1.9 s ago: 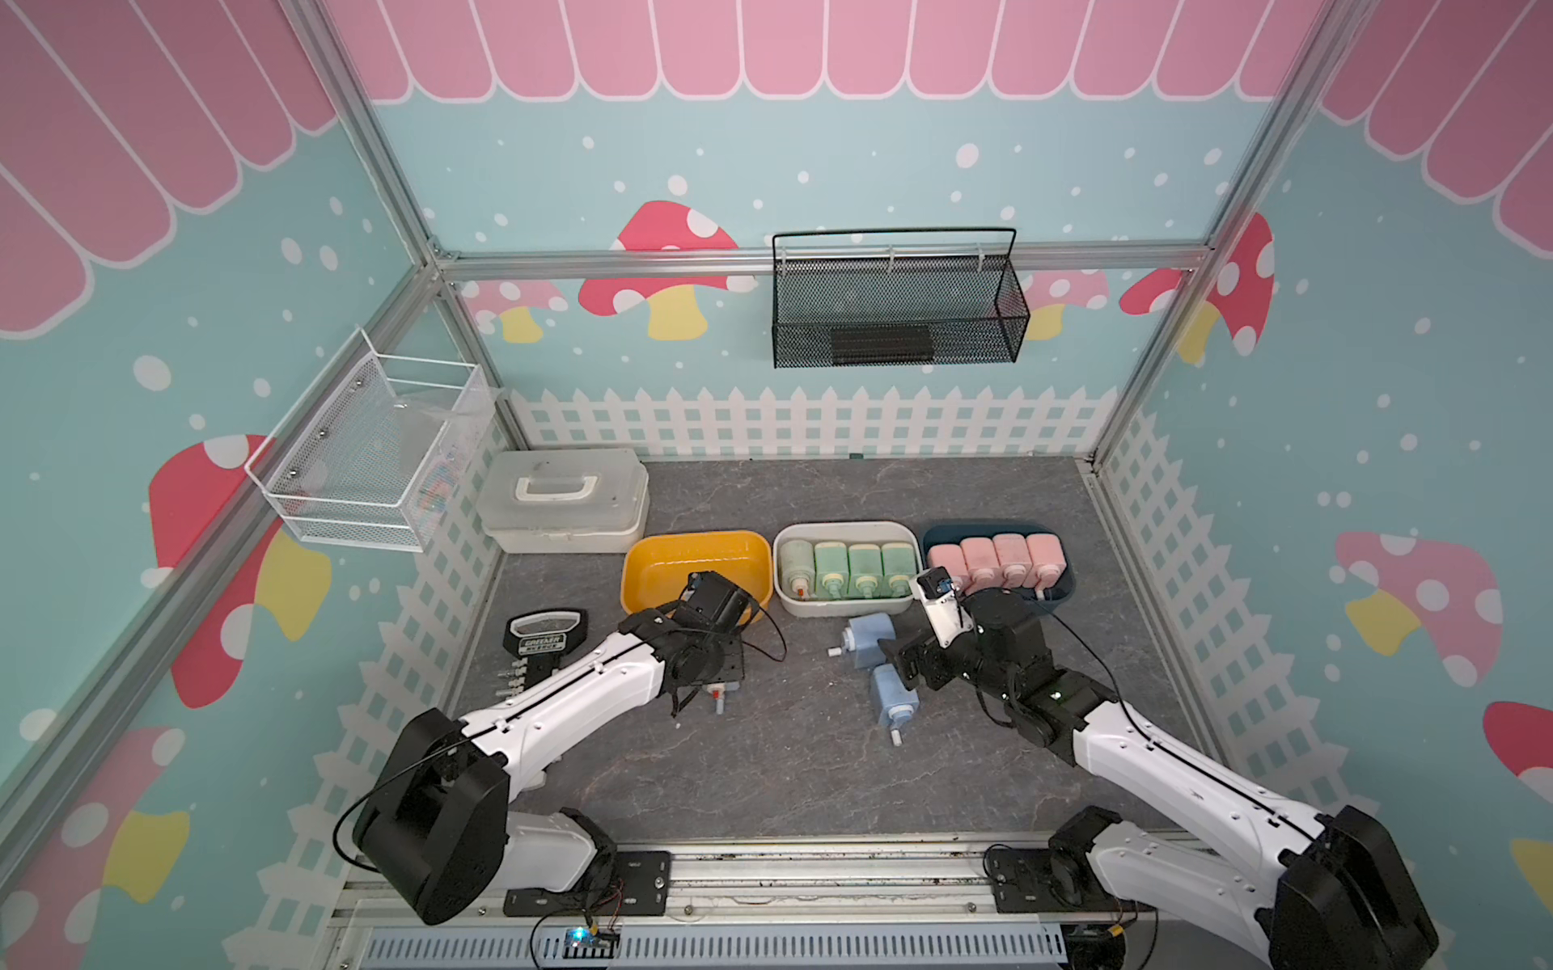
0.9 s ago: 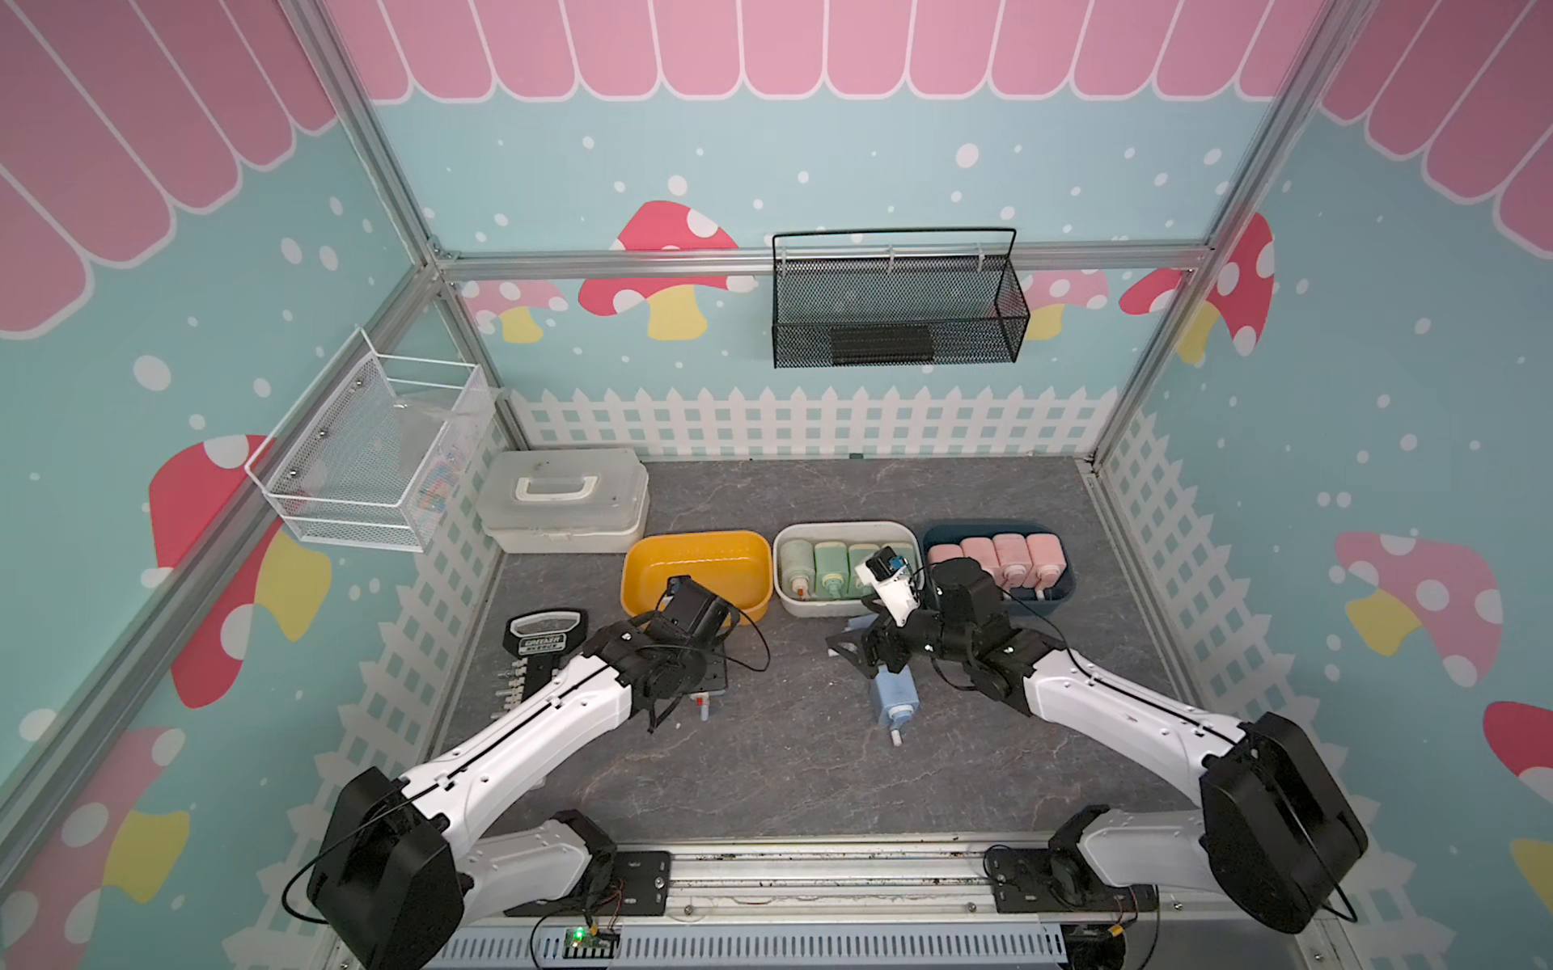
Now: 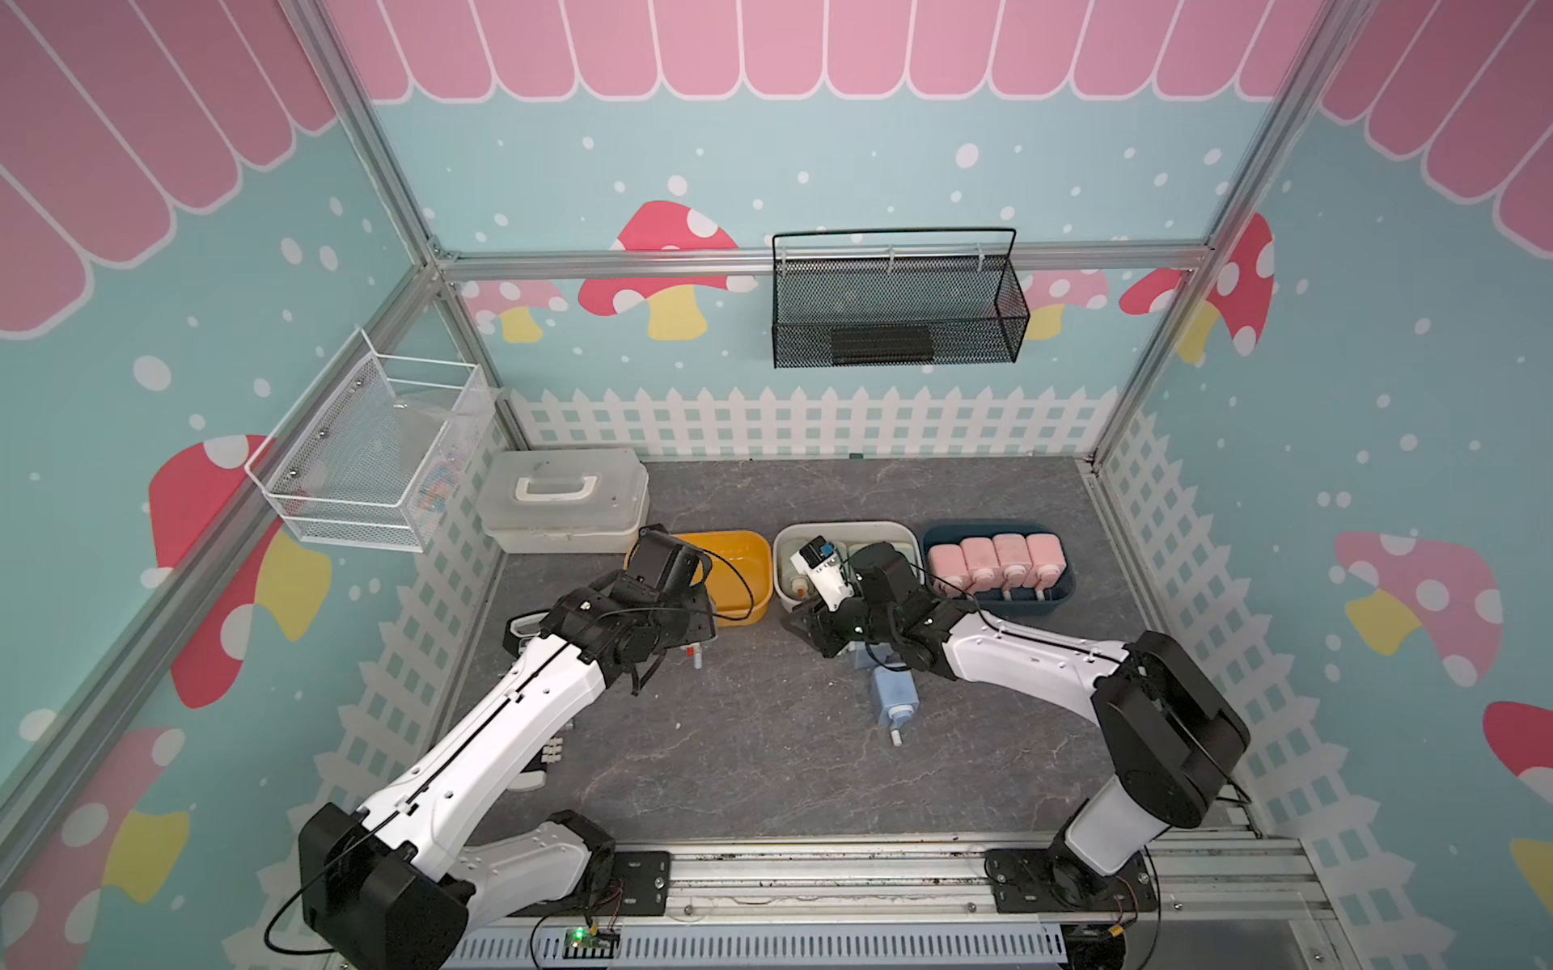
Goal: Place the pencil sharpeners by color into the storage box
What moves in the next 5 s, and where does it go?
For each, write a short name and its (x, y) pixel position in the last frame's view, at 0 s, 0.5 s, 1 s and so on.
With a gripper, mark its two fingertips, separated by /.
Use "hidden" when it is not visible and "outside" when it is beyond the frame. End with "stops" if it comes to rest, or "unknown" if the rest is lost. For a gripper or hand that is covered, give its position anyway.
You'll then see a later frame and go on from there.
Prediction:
blue pencil sharpener: (694, 626) (711, 577) (720, 571) (729, 573) (742, 575) (752, 570) (752, 570) (752, 570) (752, 570) (752, 570) hidden
robot's left gripper: (672, 618)/(706, 610) (692, 572)/(724, 567) (701, 562)/(731, 557) (714, 575)/(743, 570) (730, 575)/(758, 571) (738, 568)/(766, 564) (738, 570)/(766, 567) (737, 572)/(768, 569) (737, 567)/(782, 562) stops
robot's right gripper: (783, 621)/(794, 612) (763, 592)/(764, 591) (764, 587)/(766, 586) (765, 587)/(767, 586) (780, 584)/(796, 577) (806, 609)/(846, 592) (816, 612)/(869, 591) (823, 619)/(876, 597) (824, 621)/(878, 598) (835, 630)/(890, 607) (847, 633)/(902, 612)

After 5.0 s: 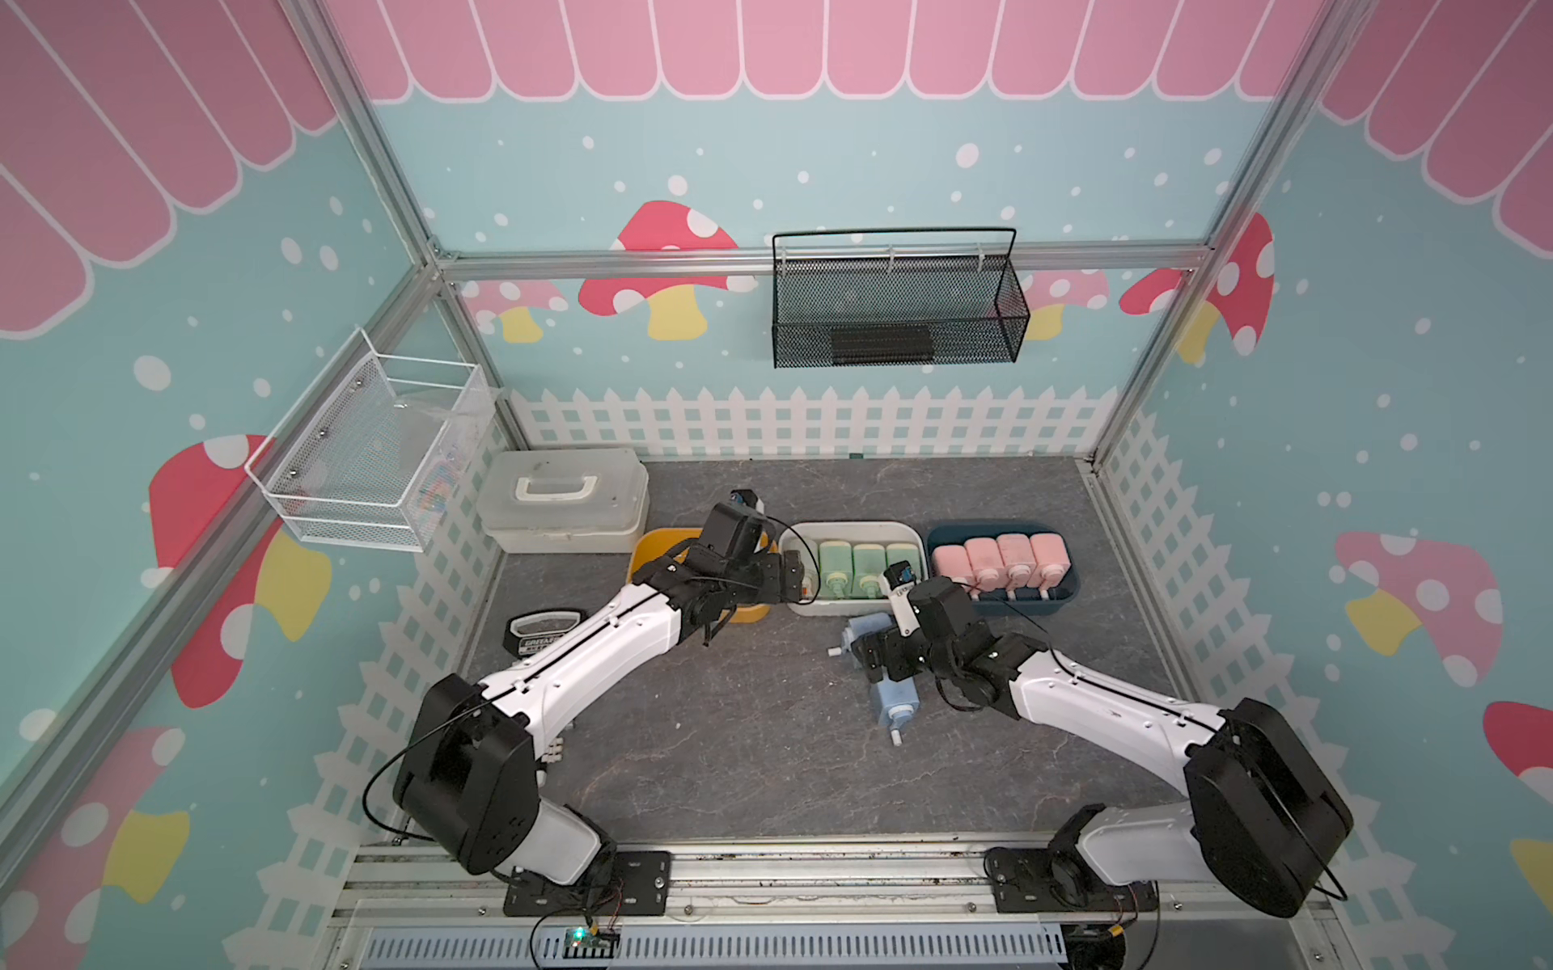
robot's left gripper: (730, 567)/(785, 562) (740, 570)/(797, 568) (763, 603)/(821, 610) (753, 629)/(811, 635) (752, 634)/(809, 642) (759, 639)/(815, 649) (787, 628)/(837, 656) (813, 628)/(849, 671) (831, 633)/(861, 677) stops
robot's right gripper: (848, 633)/(902, 612) (854, 645)/(907, 626) (848, 650)/(898, 632) (842, 657)/(888, 629) (824, 667)/(862, 637) (852, 632)/(901, 604) (903, 623)/(963, 607) (924, 628)/(987, 614) stops

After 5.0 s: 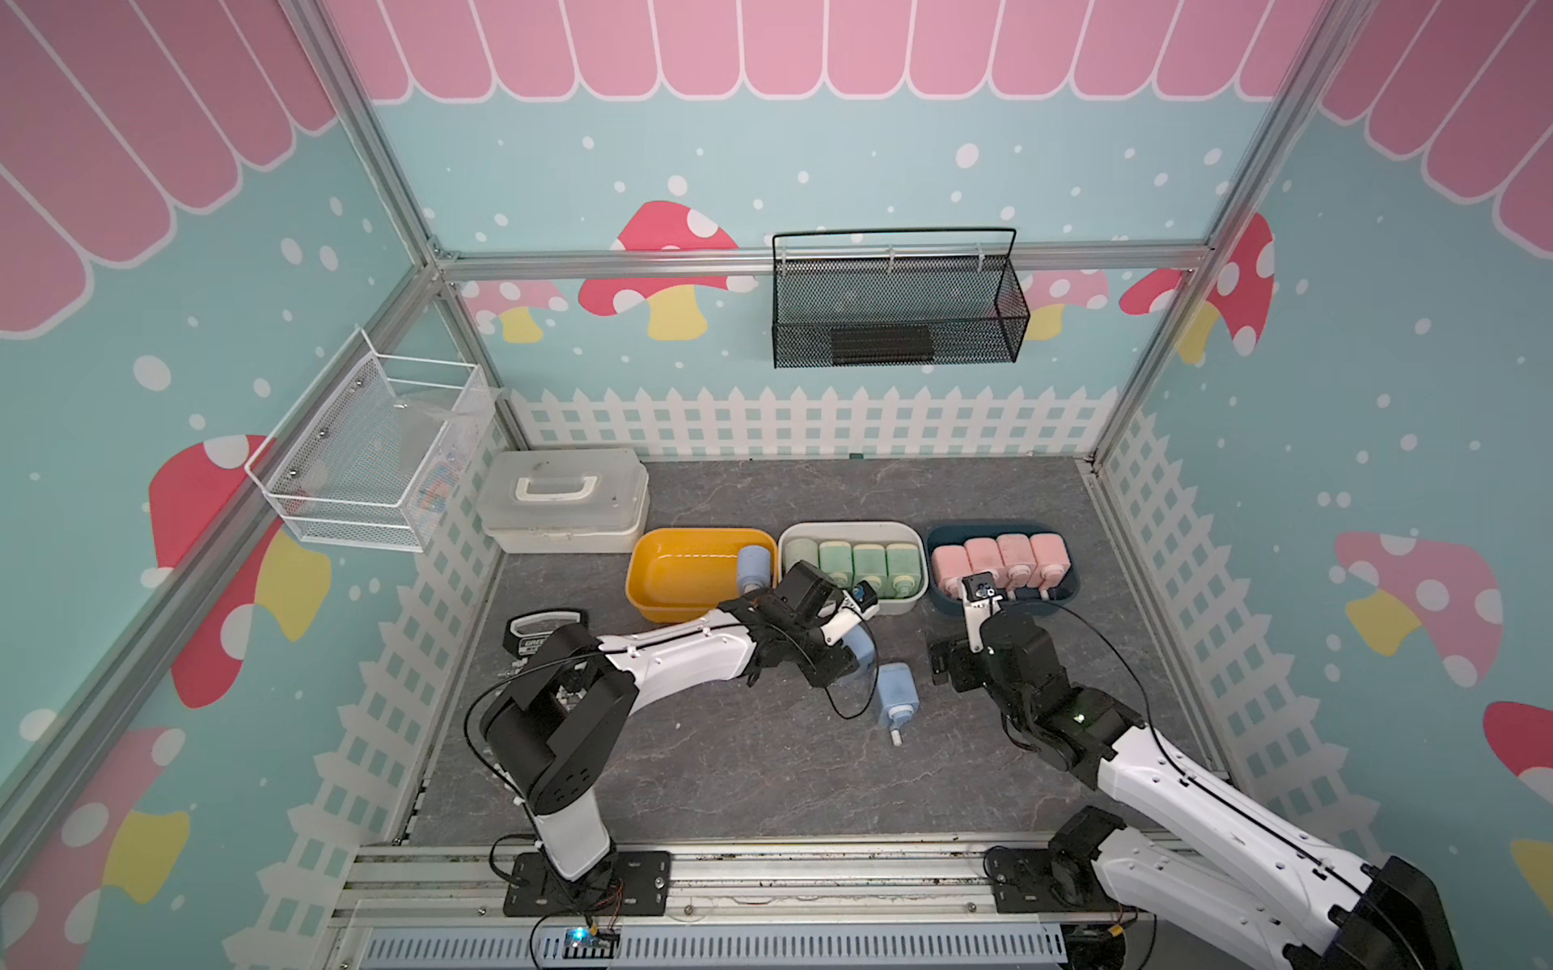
blue pencil sharpener: (849, 645) (844, 645) (830, 645) (785, 639) (740, 634) (687, 626) (677, 601) (685, 580) (696, 571) (708, 570) (711, 570)
robot's left gripper: (836, 642)/(854, 667) (829, 639)/(849, 662) (815, 642)/(838, 663) (784, 649)/(811, 667) (744, 625)/(776, 636) (668, 616)/(703, 614) (659, 600)/(691, 593) (669, 577)/(699, 571) (684, 563)/(713, 558) (698, 566)/(727, 561) (700, 565)/(728, 559)
robot's right gripper: (929, 632)/(992, 616) (922, 637)/(984, 620) (913, 635)/(973, 617) (875, 635)/(925, 605) (853, 642)/(898, 609) (826, 626)/(867, 594) (816, 621)/(855, 592) (828, 622)/(871, 596) (838, 619)/(884, 596) stops

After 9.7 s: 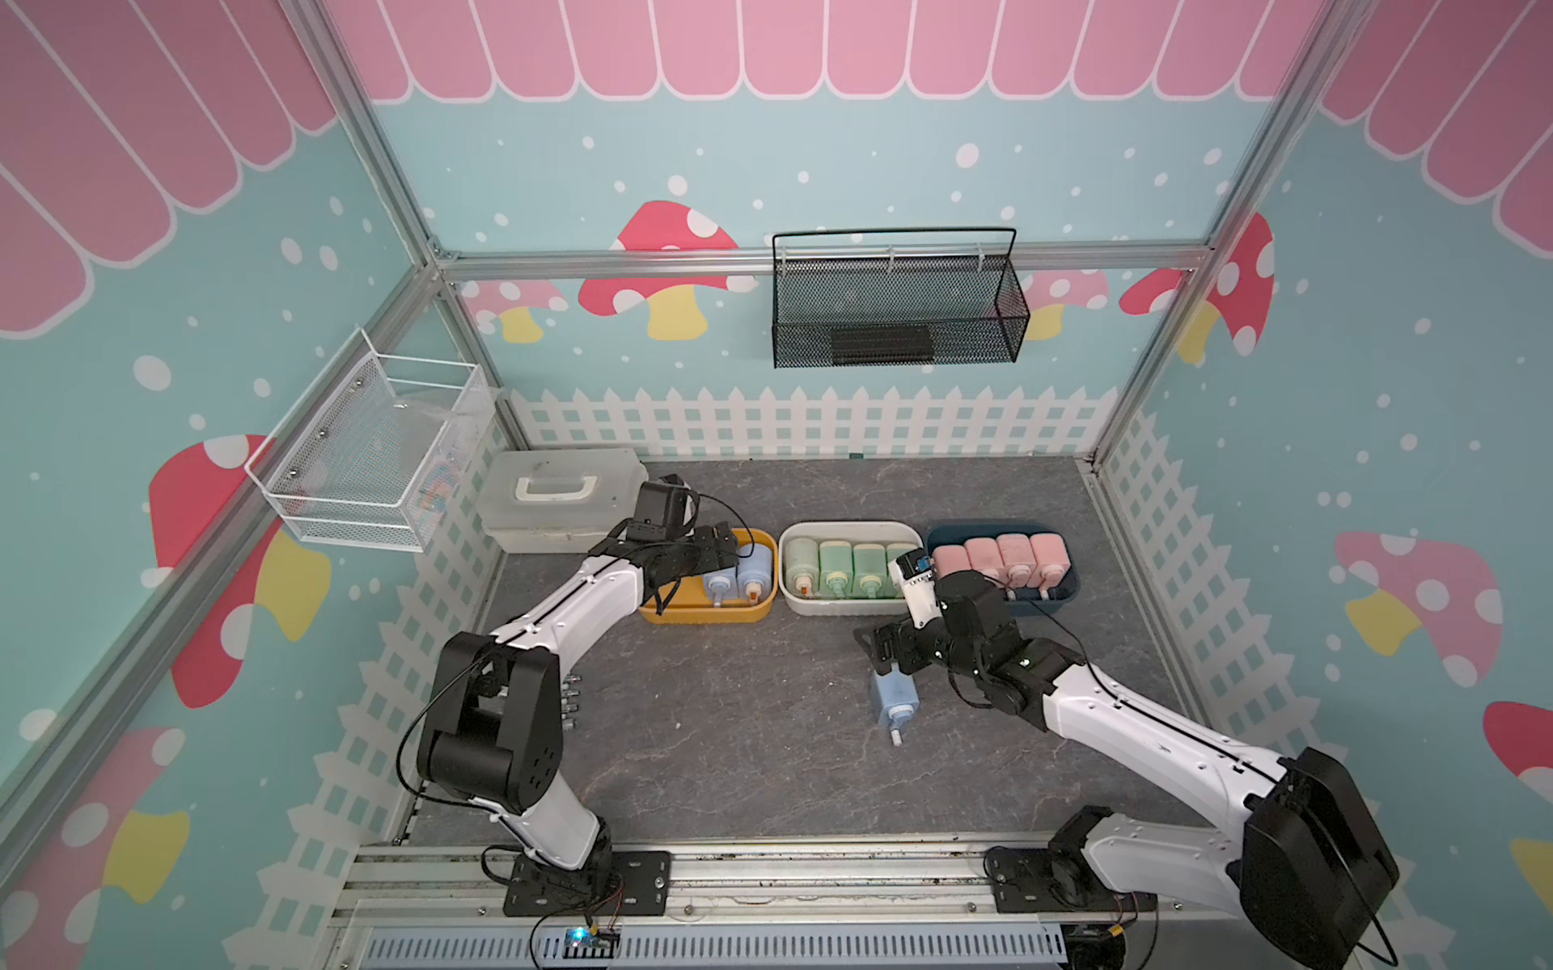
blue pencil sharpener: (895, 698) (895, 698) (894, 698) (891, 699) (886, 701) (886, 701) (886, 701) (886, 701) hidden (798, 635) hidden
robot's left gripper: (683, 556)/(735, 544) (684, 557)/(738, 546) (746, 594)/(804, 592) (766, 652)/(826, 653) (806, 678)/(867, 690) (859, 676)/(922, 695) (861, 692)/(905, 708) (867, 693)/(900, 705) (851, 682)/(884, 694) (775, 619)/(810, 624) (697, 591)/(731, 590)
robot's right gripper: (857, 632)/(908, 610) (864, 638)/(917, 618) (876, 666)/(931, 652) (863, 705)/(910, 696) (906, 683)/(958, 674) (970, 683)/(1035, 693) (971, 684)/(1037, 694) (961, 687)/(1026, 693) (933, 684)/(993, 678) (907, 680)/(961, 661) (880, 670)/(926, 632)

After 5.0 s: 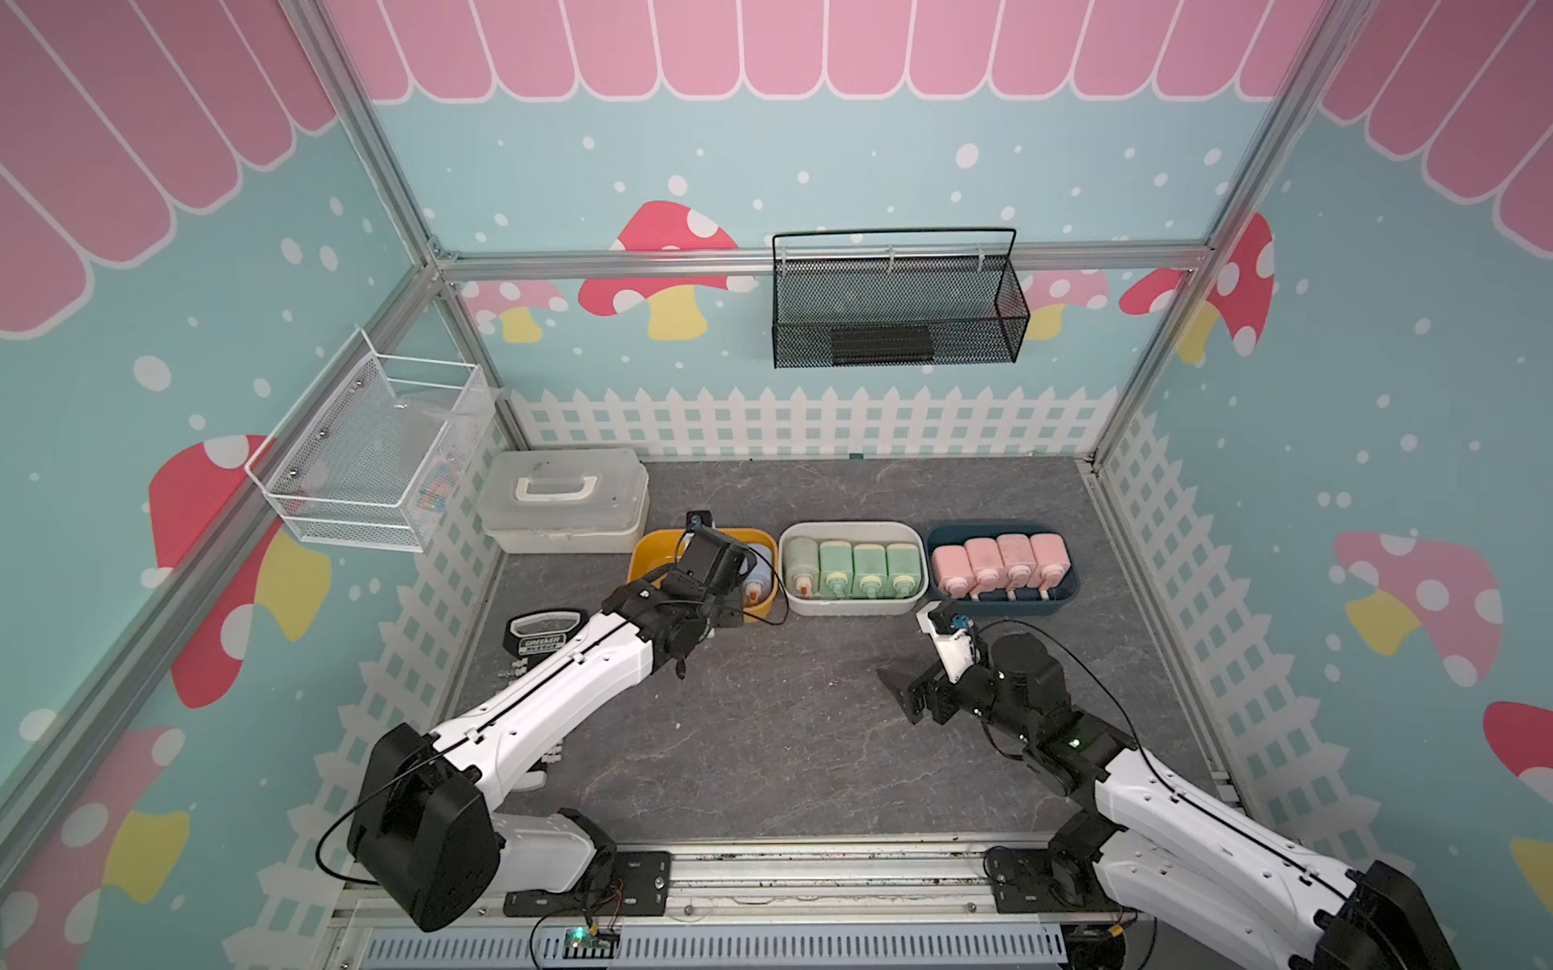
robot's left gripper: (697, 591)/(731, 590) (644, 565)/(676, 558) (653, 563)/(682, 556) (665, 572)/(693, 566) (668, 576)/(695, 571) (664, 577)/(701, 571) (664, 571)/(712, 556) (675, 571)/(720, 552) (655, 551)/(705, 534) (608, 576)/(666, 560) (575, 593)/(638, 577)
robot's right gripper: (880, 670)/(926, 632) (875, 662)/(919, 617) (876, 661)/(920, 615) (877, 661)/(921, 614) (877, 662)/(921, 615) (877, 664)/(921, 618) (877, 667)/(921, 620) (879, 667)/(922, 620) (896, 646)/(950, 610) (944, 610)/(1007, 590) (1000, 599)/(1067, 592)

